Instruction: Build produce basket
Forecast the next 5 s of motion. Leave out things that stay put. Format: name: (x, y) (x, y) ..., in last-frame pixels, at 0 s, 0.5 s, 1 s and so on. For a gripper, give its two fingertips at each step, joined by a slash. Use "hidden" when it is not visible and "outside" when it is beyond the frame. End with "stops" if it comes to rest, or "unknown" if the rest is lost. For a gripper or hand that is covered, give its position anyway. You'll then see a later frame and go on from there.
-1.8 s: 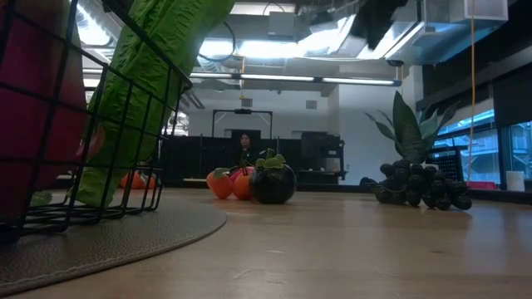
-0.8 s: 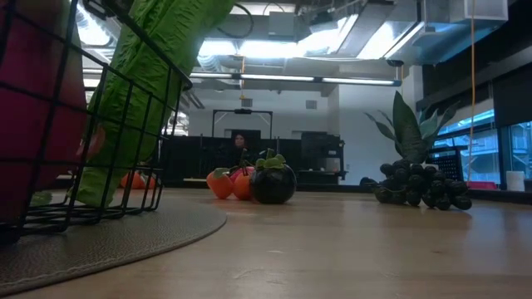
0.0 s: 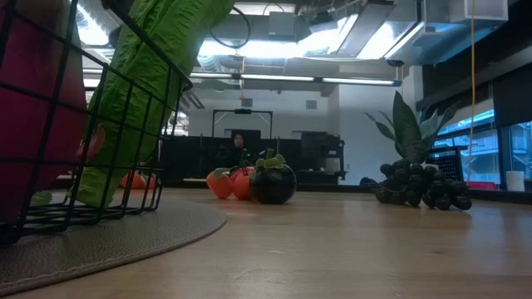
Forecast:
robot's left gripper: (182, 98)/(179, 97) (182, 101)/(178, 100) (182, 101)/(178, 100) (182, 101)/(178, 100) (182, 101)/(178, 100) (182, 101)/(178, 101) (184, 95)/(182, 93) (181, 49)/(177, 45) (172, 16)/(166, 10) stops

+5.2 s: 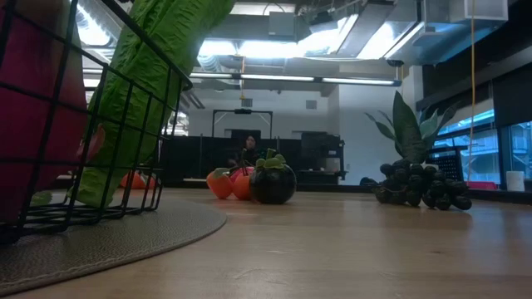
robot's left gripper: (172, 14)/(166, 8) (168, 8)/(162, 1) outside outside outside outside outside outside outside outside outside

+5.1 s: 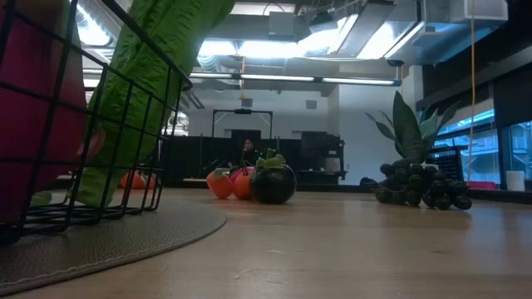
green lettuce: (150, 87) (127, 86) (142, 86) (150, 87) (150, 87) (153, 86) (160, 83) (163, 80) (164, 78) (169, 77) (173, 74)
pink dragon fruit: (38, 112) (38, 112) (38, 112) (38, 112) (38, 112) (41, 111) (46, 110) (49, 109) (51, 108) (57, 111) (61, 114)
robot's right gripper: outside outside outside outside outside outside (10, 13)/(65, 49) (10, 20)/(67, 56) outside/(58, 60) outside/(71, 71) outside/(53, 37)

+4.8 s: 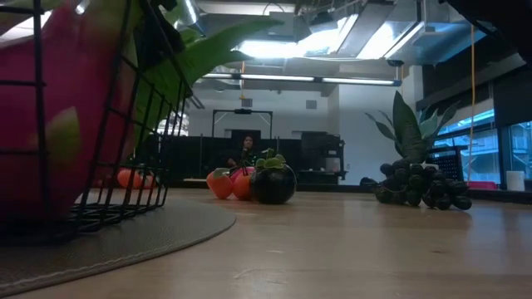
robot's left gripper: outside outside outside (29, 11)/outside (97, 13)/(92, 4) (123, 30)/(121, 24) (132, 38)/(132, 33) (145, 55)/(147, 53) (152, 71)/(156, 70) stops
robot's right gripper: outside/(69, 67) outside outside outside outside (287, 15)/(289, 29) (273, 87)/(274, 93) (278, 130)/(277, 129) (271, 146)/(269, 145) (271, 172)/(269, 169) (272, 176)/(270, 173)

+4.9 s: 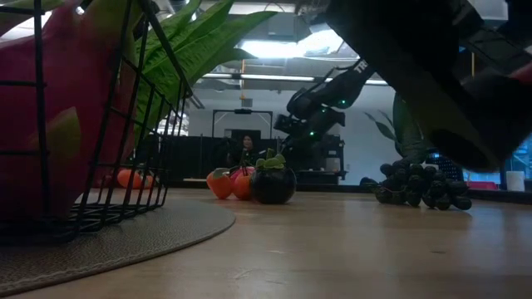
robot's left gripper: (154, 72)/(157, 71) (154, 72)/(157, 71) (154, 72)/(157, 71) (154, 72)/(157, 71) (154, 74)/(157, 73) (155, 74)/(157, 73) (151, 81)/(155, 79) (170, 93)/(175, 91) (207, 122)/(211, 119) (214, 140)/(218, 136) (226, 128)/(230, 124)
robot's right gripper: (272, 174)/(271, 171) (267, 181)/(263, 177) (259, 161)/(267, 169) (236, 134)/(255, 149) (229, 155)/(251, 165) (224, 144)/(245, 155) (218, 136)/(238, 151) (237, 137)/(256, 151) (267, 135)/(283, 145) (293, 90)/(296, 107) (319, 43)/(308, 67)

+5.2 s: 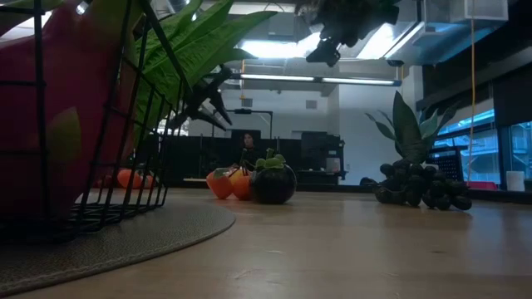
robot's left gripper: (229, 130)/(233, 125) (243, 122)/(247, 119) (243, 130)/(248, 127) (236, 131)/(241, 128) (228, 140)/(244, 133) (226, 155)/(252, 144) (227, 173)/(257, 161) (229, 184)/(258, 171) (230, 182)/(250, 173) (227, 182)/(246, 176) (225, 181)/(244, 178)
robot's right gripper: (318, 38)/(307, 59) (317, 49)/(309, 67) stops

